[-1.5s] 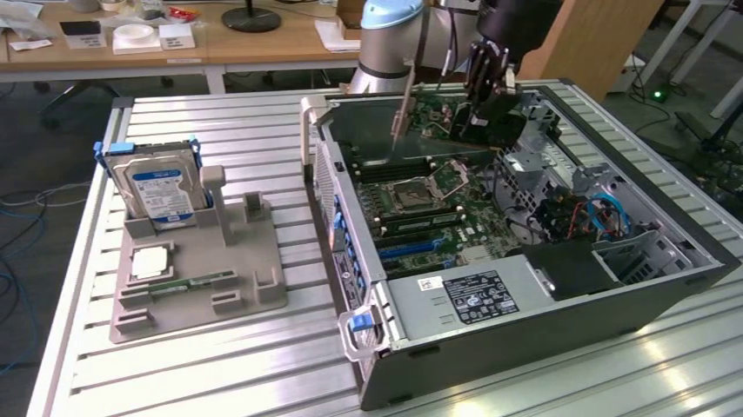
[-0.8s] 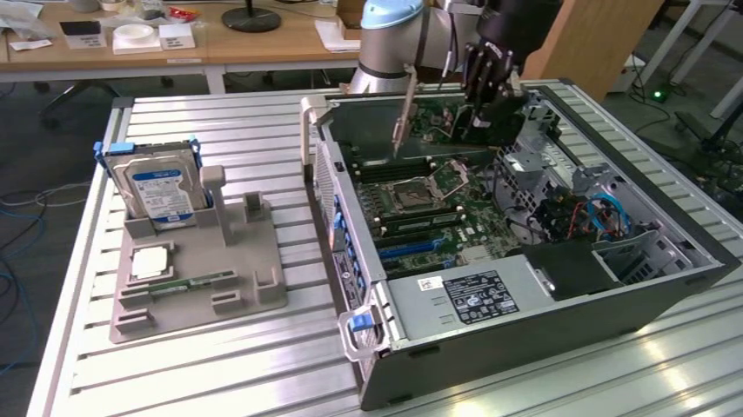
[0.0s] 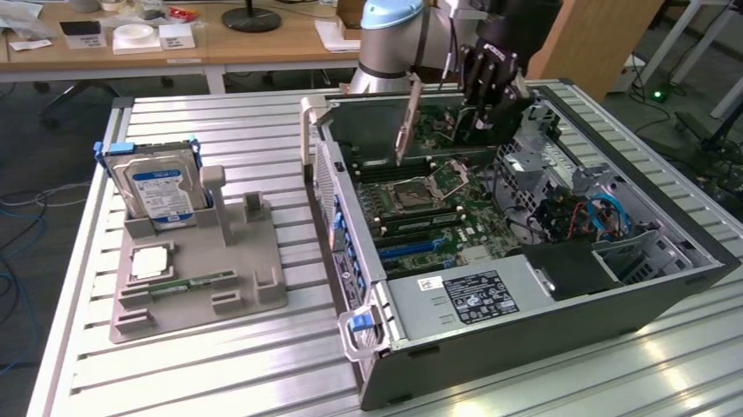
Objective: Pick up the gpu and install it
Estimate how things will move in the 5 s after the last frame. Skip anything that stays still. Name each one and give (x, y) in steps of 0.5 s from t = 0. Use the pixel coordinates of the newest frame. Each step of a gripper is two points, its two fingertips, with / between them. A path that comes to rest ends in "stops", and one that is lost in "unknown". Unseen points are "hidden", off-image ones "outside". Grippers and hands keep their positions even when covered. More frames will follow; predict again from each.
green graphics card with metal bracket: (459, 126) (459, 127) (459, 129) (460, 130) (459, 131) (459, 132) (457, 135) (453, 138) (448, 142) stops
gripper: (465, 133)/(471, 141) (465, 133)/(471, 141) (466, 133)/(472, 141) (467, 134)/(473, 142) (466, 134)/(473, 143) (465, 136)/(471, 144) (464, 138)/(470, 146) (459, 143)/(465, 151) (454, 146)/(460, 154) stops

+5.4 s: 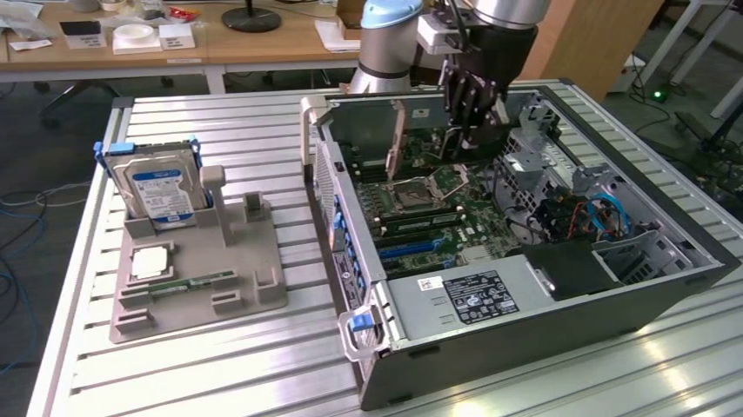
green graphics card with metal bracket: (446, 145) (444, 146) (442, 149) (441, 152) (440, 155) (439, 158) (438, 163) (436, 168) (435, 173) (433, 177) (431, 180)
gripper: (452, 150)/(458, 158) (448, 151)/(453, 159) (451, 155)/(456, 164) (450, 158)/(455, 167) (448, 160)/(453, 169) (446, 163)/(452, 172) (445, 168)/(450, 177) (443, 173)/(449, 182) (442, 177)/(447, 186) (440, 181)/(445, 189) (435, 184)/(440, 193)

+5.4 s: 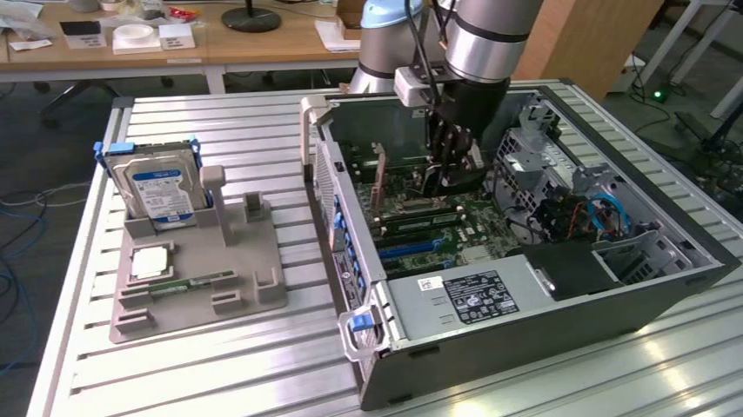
green graphics card with metal bracket: (428, 182) (428, 182) (428, 183) (428, 184) (425, 189) (424, 191) (423, 193) (424, 196) (423, 198) stops
gripper: (434, 184)/(439, 193) (433, 182)/(438, 191) (433, 183)/(438, 192) (435, 187)/(440, 196) (430, 190)/(435, 200) (429, 193)/(434, 202) (430, 195)/(435, 204) (432, 199)/(437, 208) (431, 201)/(436, 210) stops

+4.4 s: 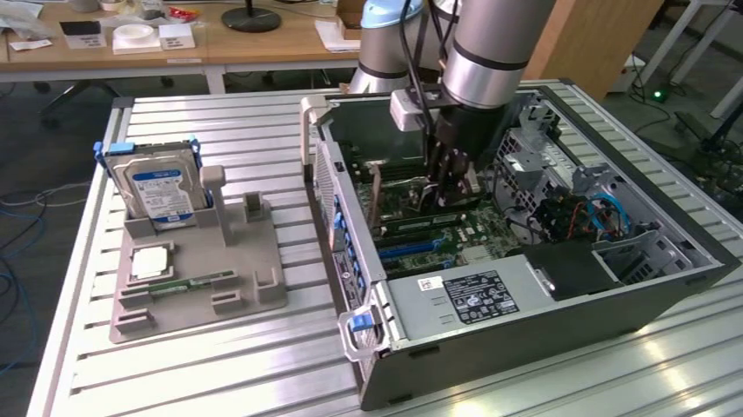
green graphics card with metal bracket: (423, 200) (423, 202) (422, 204) (422, 206) (421, 208) (420, 210) (419, 212) (418, 214) (417, 216) stops
gripper: (431, 203)/(436, 212) (432, 205)/(437, 214) (431, 206)/(435, 216) (429, 207)/(434, 217) (430, 210)/(435, 220) (430, 212)/(434, 222) (428, 215)/(432, 225) (426, 218)/(430, 228) stops

